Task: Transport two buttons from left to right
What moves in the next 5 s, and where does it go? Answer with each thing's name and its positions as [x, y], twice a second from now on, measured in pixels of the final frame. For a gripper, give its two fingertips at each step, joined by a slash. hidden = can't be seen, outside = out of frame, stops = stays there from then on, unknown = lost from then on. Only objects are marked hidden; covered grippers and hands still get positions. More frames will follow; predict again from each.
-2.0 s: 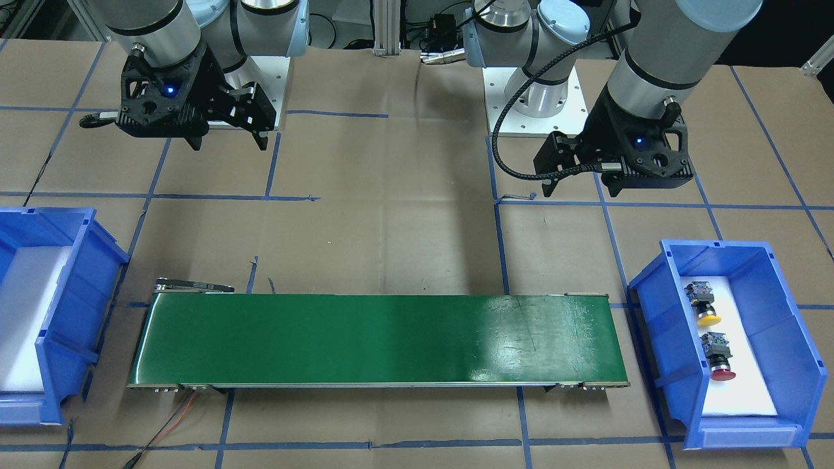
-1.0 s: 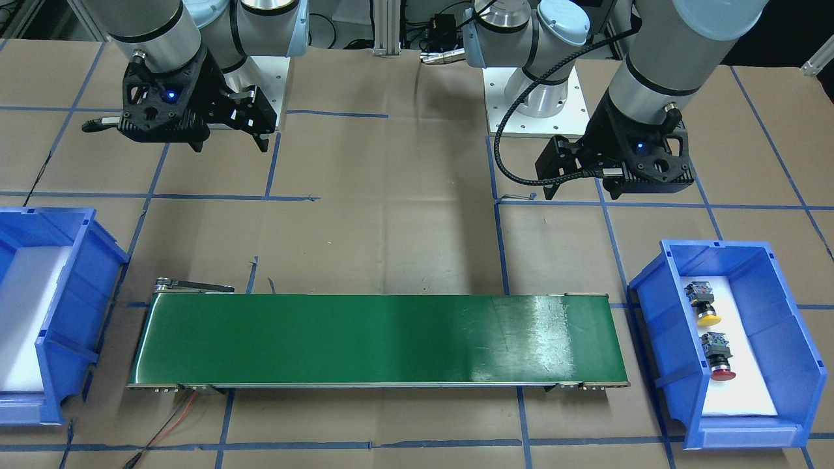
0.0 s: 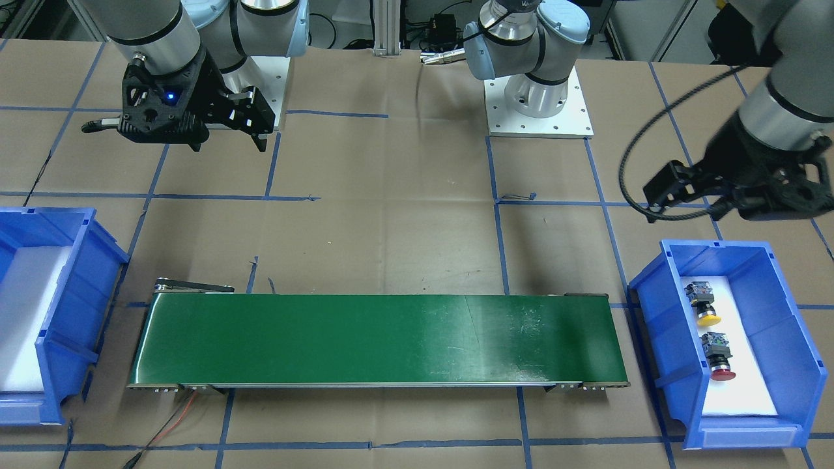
yellow push button: [702, 304] [702, 304] [702, 304] [702, 304] [702, 304] [702, 304] [707, 302] [712, 301] [717, 300] [693, 298] [668, 297]
robot's left gripper: [712, 217]/[653, 219] [792, 249]/[733, 249] [824, 270]/[768, 267] [797, 286]/[746, 282] [755, 293]/[708, 289] [731, 298]/[686, 296] [727, 299]/[685, 298] [720, 306]/[687, 305] [721, 305]/[702, 305] [747, 281]/[726, 280] [744, 285]/[720, 283]

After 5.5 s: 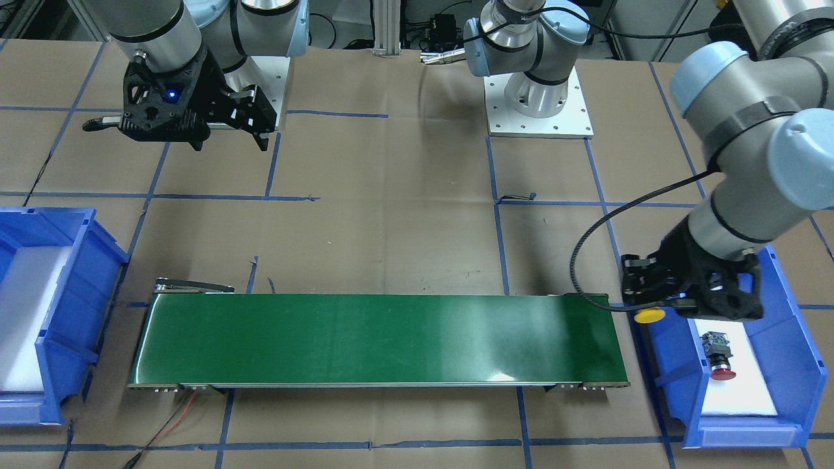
yellow push button: [645, 296] [584, 317] [536, 333] [523, 334] [511, 336] [497, 336] [484, 336] [470, 336] [455, 336] [441, 336] [426, 336]
robot's left gripper: [651, 299]/[626, 297] [562, 309]/[539, 309] [545, 335]/[523, 334] [561, 341]/[514, 340] [586, 306]/[528, 302] [624, 284]/[562, 281] [714, 297]/[656, 297] [787, 303]/[732, 299] [793, 328]/[741, 323] [764, 345]/[715, 340] [742, 355]/[697, 350]

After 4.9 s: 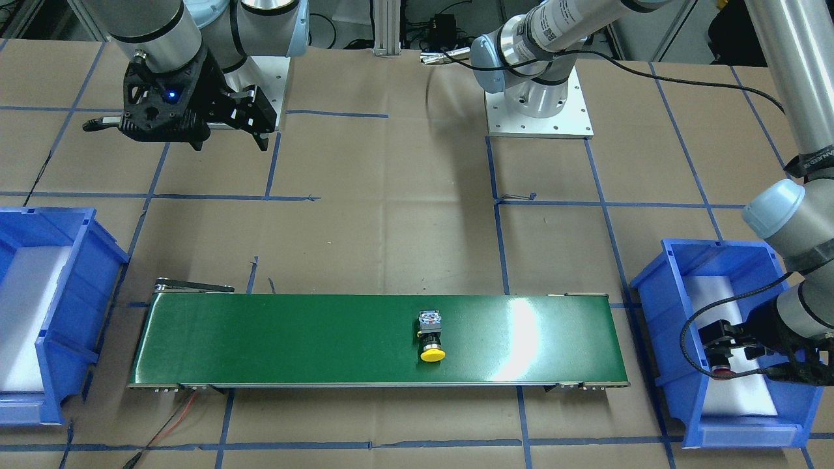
yellow push button: [430, 336] [416, 336] [401, 336] [387, 336] [373, 336] [359, 336] [346, 336] [331, 336] [317, 336] [302, 336] [286, 336]
red push button: [717, 356] [723, 356] [736, 346] [758, 317] [703, 316] [648, 316] [600, 318] [570, 331] [545, 340] [532, 339] [517, 339]
robot's left gripper: [745, 354]/[699, 349] [727, 358]/[702, 355] [740, 357]/[719, 354] [777, 313]/[753, 311] [780, 295]/[755, 294] [692, 308]/[667, 310] [599, 312]/[575, 316] [567, 332]/[545, 337] [557, 335]/[535, 340] [579, 327]/[531, 339] [600, 275]/[546, 286]
robot's right gripper: [264, 147]/[204, 146] [264, 147]/[204, 146] [264, 147]/[204, 146] [264, 147]/[204, 146] [264, 147]/[204, 147] [263, 151]/[204, 151] [265, 172]/[206, 171] [264, 196]/[205, 195] [263, 218]/[205, 217] [264, 244]/[205, 243] [268, 314]/[211, 314]

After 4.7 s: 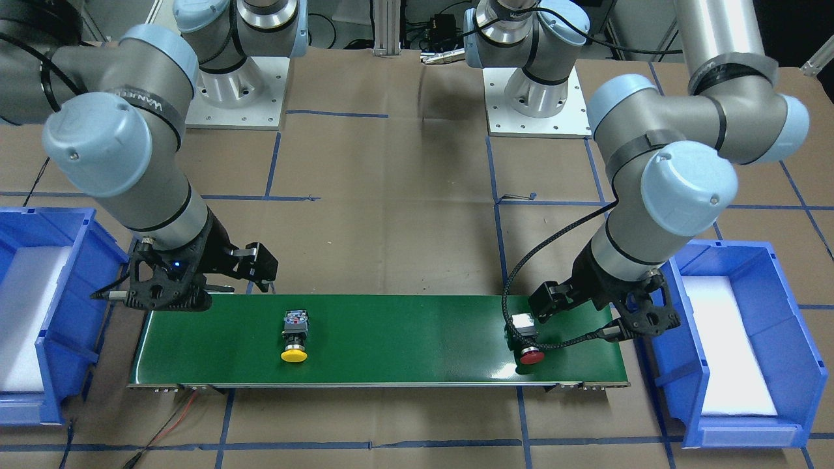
yellow push button: [294, 336] [279, 336] [265, 336] [253, 337] hidden hidden hidden hidden [33, 267] [40, 269] [50, 273]
red push button: [525, 339] [511, 339] [498, 339] [486, 339] [473, 339] [460, 339] [446, 339] [433, 339] [420, 339] [406, 339] [393, 339]
robot's left gripper: [591, 307]/[540, 319] [598, 247]/[543, 258] [592, 205]/[535, 213] [596, 192]/[539, 199] [617, 194]/[560, 201] [615, 194]/[558, 201] stops
robot's right gripper: [265, 277]/[207, 276] [272, 325]/[217, 325] [276, 324]/[223, 323] [280, 327]/[229, 326] [264, 330]/[239, 330] [181, 316]/[155, 313] [31, 271]/[1, 269] outside [38, 266]/[15, 267] [68, 264]/[47, 265] [67, 268]/[43, 270]

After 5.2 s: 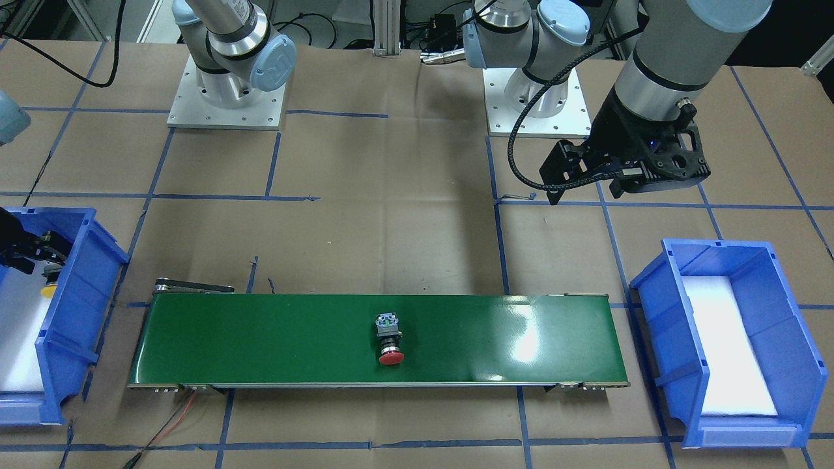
red push button: [388, 339] [376, 339] [364, 339] [352, 339] [340, 339] [327, 339] [314, 339] [301, 339] [287, 339] [273, 339] [259, 339]
robot's right gripper: [72, 268]/[37, 270] [51, 275]/outside [32, 282]/outside [115, 278]/[53, 276] [224, 274]/[159, 273] [249, 283]/[187, 284] [252, 286]/[192, 286] [253, 304]/[194, 304] [264, 305]/[208, 306] [270, 316]/[216, 317] [274, 331]/[222, 332]

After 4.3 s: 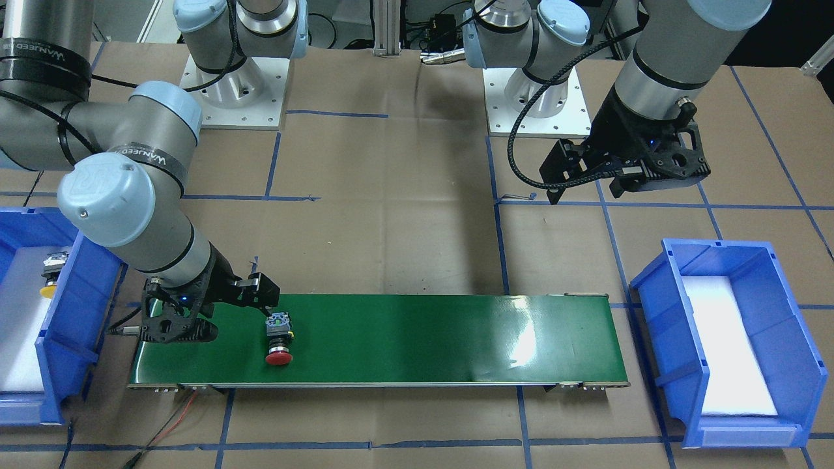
red push button: [279, 339] [265, 339] [251, 340] [220, 338] [82, 326] [1, 322] [3, 330] [5, 337] [10, 341] [17, 344] [20, 345]
robot's right gripper: [269, 308]/[214, 310] [272, 329]/[219, 330] [275, 334]/[226, 335] [251, 333]/[226, 333] [143, 319]/[112, 318] outside outside [17, 330]/outside [33, 337]/[7, 339] [38, 340]/[8, 343] [27, 336]/outside

